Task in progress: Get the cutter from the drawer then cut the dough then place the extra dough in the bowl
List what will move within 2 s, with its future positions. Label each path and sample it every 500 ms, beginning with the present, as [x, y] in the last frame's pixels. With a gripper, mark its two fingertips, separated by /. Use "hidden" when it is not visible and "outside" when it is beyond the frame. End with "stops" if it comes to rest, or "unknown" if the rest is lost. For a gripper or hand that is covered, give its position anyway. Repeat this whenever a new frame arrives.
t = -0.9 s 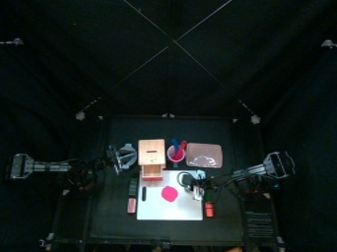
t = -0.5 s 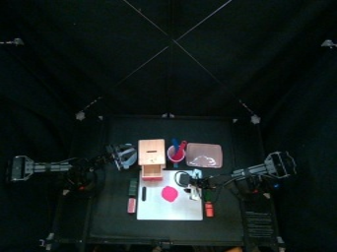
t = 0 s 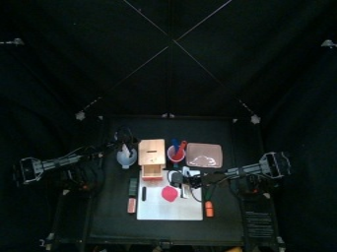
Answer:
left gripper: [135, 149]/[134, 146] [143, 144]/[142, 140] [149, 141]/[148, 138] [153, 140]/[153, 137] [154, 140]/[153, 138]
right gripper: [176, 187]/[176, 185] [168, 188]/[168, 186] [161, 189]/[161, 186] [155, 189]/[155, 186] [153, 189]/[153, 186]

